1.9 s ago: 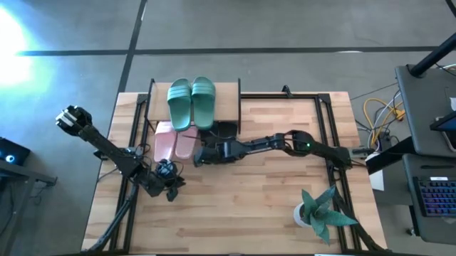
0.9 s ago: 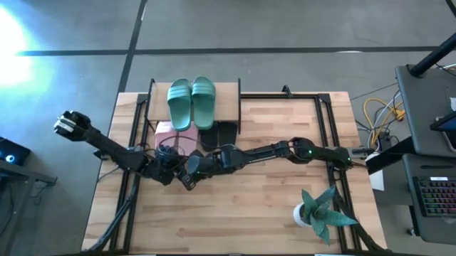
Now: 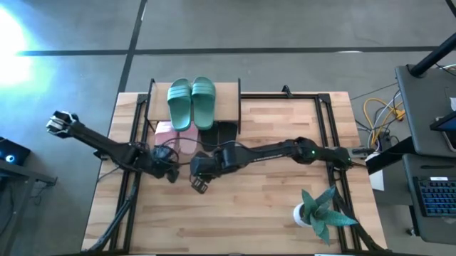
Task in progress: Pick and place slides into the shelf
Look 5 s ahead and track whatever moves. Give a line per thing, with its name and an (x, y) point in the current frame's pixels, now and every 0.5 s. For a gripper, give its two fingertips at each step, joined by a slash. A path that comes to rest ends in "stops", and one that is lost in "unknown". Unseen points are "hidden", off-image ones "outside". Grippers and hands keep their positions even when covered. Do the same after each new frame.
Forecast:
pink slide: (165, 142) (165, 142) (165, 141) (165, 137) (165, 131) (165, 127) stops
robot's left gripper: (181, 164)/(183, 166) (164, 176)/(165, 177) (164, 169)/(164, 169) (166, 158)/(166, 158) (167, 147)/(167, 147) (177, 148)/(177, 148) (185, 152)/(185, 152) (184, 147)/(184, 147) (201, 161)/(201, 161) (211, 156)/(211, 156) (210, 144)/(210, 144)
robot's right gripper: (200, 174)/(201, 173) (212, 171)/(213, 170) (216, 167)/(217, 166) (216, 162)/(217, 161) (216, 162)/(217, 161) (216, 162)/(217, 161) (225, 160)/(226, 159) (240, 151)/(241, 150) (241, 153)/(242, 152) stops

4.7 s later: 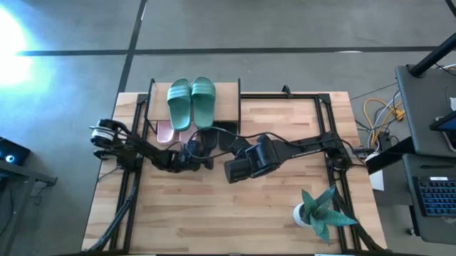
black slide: (227, 132) (227, 132) (227, 132) (227, 128) (227, 123) stops
robot's left gripper: (212, 150)/(212, 150) (215, 149)/(215, 149) (230, 154)/(230, 154) (232, 146)/(232, 146) (235, 142)/(235, 142) (243, 154)/(243, 154) (243, 152)/(243, 152) (244, 159)/(244, 159) (216, 157)/(216, 157) (190, 156)/(190, 156) (180, 155)/(180, 155)
robot's right gripper: (242, 155)/(243, 154) (243, 157)/(244, 156) (243, 156)/(244, 155) (244, 157)/(245, 156) (244, 157)/(245, 156) (244, 157)/(245, 156) (244, 157)/(245, 156) (244, 158)/(245, 157) (249, 148)/(250, 147) (258, 144)/(259, 143) (296, 122)/(297, 121)

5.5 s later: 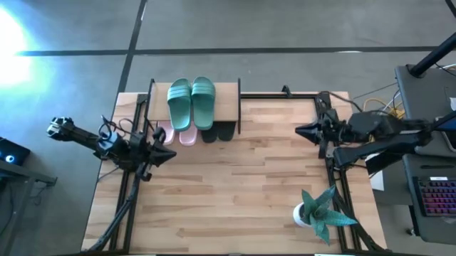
robot's right gripper: (295, 130)/(295, 128) (294, 145)/(294, 144) (293, 145)/(292, 144) (289, 144)/(289, 142) (287, 141)/(287, 140) stops

